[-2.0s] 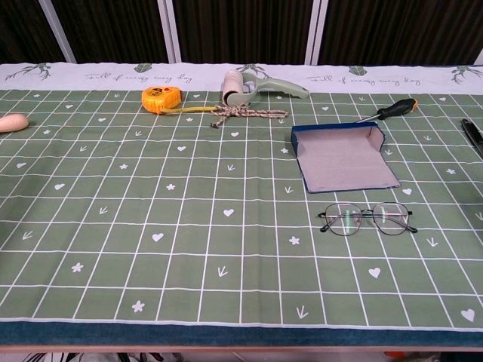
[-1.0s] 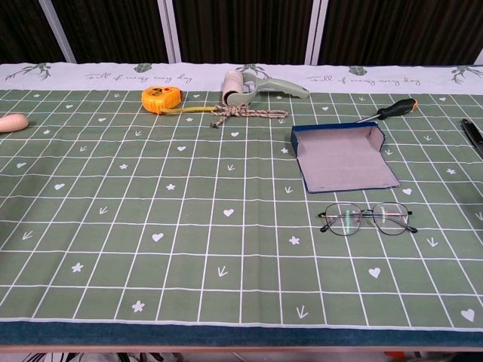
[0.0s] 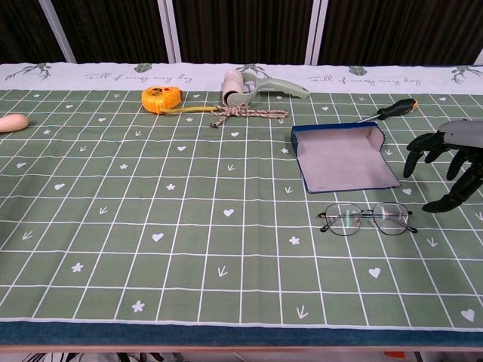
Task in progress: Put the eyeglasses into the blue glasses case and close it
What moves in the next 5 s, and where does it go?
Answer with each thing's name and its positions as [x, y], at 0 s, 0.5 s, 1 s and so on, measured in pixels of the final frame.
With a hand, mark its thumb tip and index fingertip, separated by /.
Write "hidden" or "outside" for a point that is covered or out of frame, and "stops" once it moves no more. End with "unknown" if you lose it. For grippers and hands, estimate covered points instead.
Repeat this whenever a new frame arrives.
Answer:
thin-framed eyeglasses: [368, 219] [368, 219] [368, 219] [365, 218] [365, 214] [361, 199] [356, 167] [353, 133] [354, 134] [348, 139] [337, 143]
right robot hand: [424, 208]/[406, 176] [390, 212]/[382, 187] [366, 215]/[365, 197] [360, 213]/[362, 201] [361, 210]/[363, 204] [357, 194]/[361, 191] [350, 163]/[354, 159] [349, 130]/[352, 126] [349, 130]/[352, 126] [343, 135]/[346, 131] [332, 139]/[335, 135]

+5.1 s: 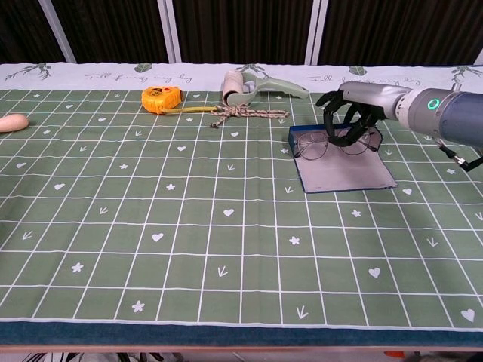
thin-framed eyeglasses: [334, 143] [333, 145] [338, 145] [341, 143] [347, 143] stops
right robot hand: [329, 140]/[332, 136] [330, 141]/[333, 137] [335, 142]/[338, 138] [338, 140]/[341, 136] [344, 139]/[346, 135] [348, 137]/[342, 125] [353, 131]/[339, 107] [359, 133]/[337, 112] [363, 146]/[339, 134] [367, 152]/[343, 140] [368, 152]/[345, 141]

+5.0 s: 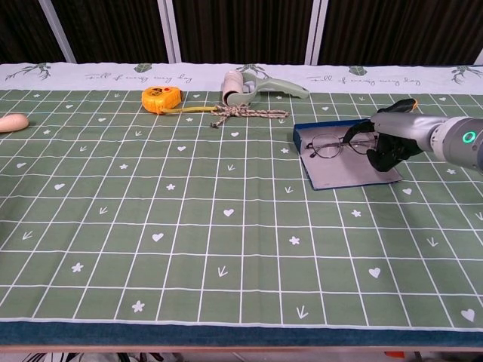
thin-framed eyeglasses: [346, 145] [345, 138] [346, 137] [346, 137] [346, 137] [346, 137] [346, 137] [346, 137] [346, 137] [344, 134] [340, 130]
blue glasses case: [346, 154] [349, 153] [349, 152] [349, 152] [349, 152] [349, 152] [349, 152] [349, 152] [349, 152] [348, 150] [343, 141]
right robot hand: [368, 152]/[345, 142] [367, 146]/[345, 136] [366, 140]/[346, 126] [371, 152]/[350, 119] [377, 179]/[354, 130] [377, 187]/[356, 137] [374, 189]/[355, 144] [373, 188]/[358, 147] [371, 186]/[358, 150] [368, 183]/[357, 152] [364, 166]/[354, 150]

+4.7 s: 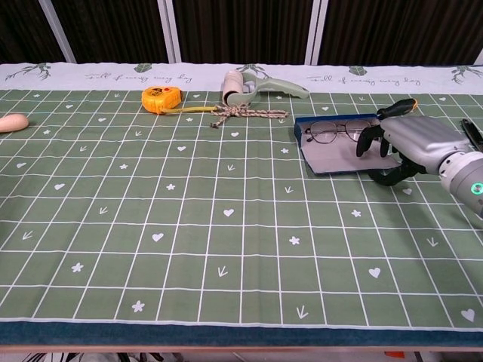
thin-framed eyeglasses: [342, 131] [339, 129] [337, 127] [337, 127] [336, 127] [330, 133] [316, 148] [300, 152] [291, 152] stops
blue glasses case: [346, 144] [341, 138] [337, 132] [337, 132] [336, 133] [332, 137] [320, 150] [304, 152] [294, 148] stops
right robot hand: [369, 173]/[358, 155] [359, 160]/[351, 145] [350, 146]/[344, 135] [345, 140]/[341, 133] [341, 143]/[340, 137] [334, 145]/[334, 139] [319, 148]/[319, 140] [303, 142]/[302, 134] [293, 133]/[292, 127] [291, 131]/[291, 124] [289, 132]/[287, 124]

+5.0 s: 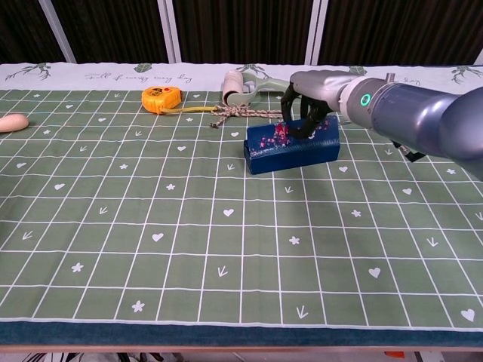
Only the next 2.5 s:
right robot hand: [289, 131]/[288, 124] [285, 146]/[274, 122] [290, 151]/[275, 121] [351, 146]/[325, 98] outside outside

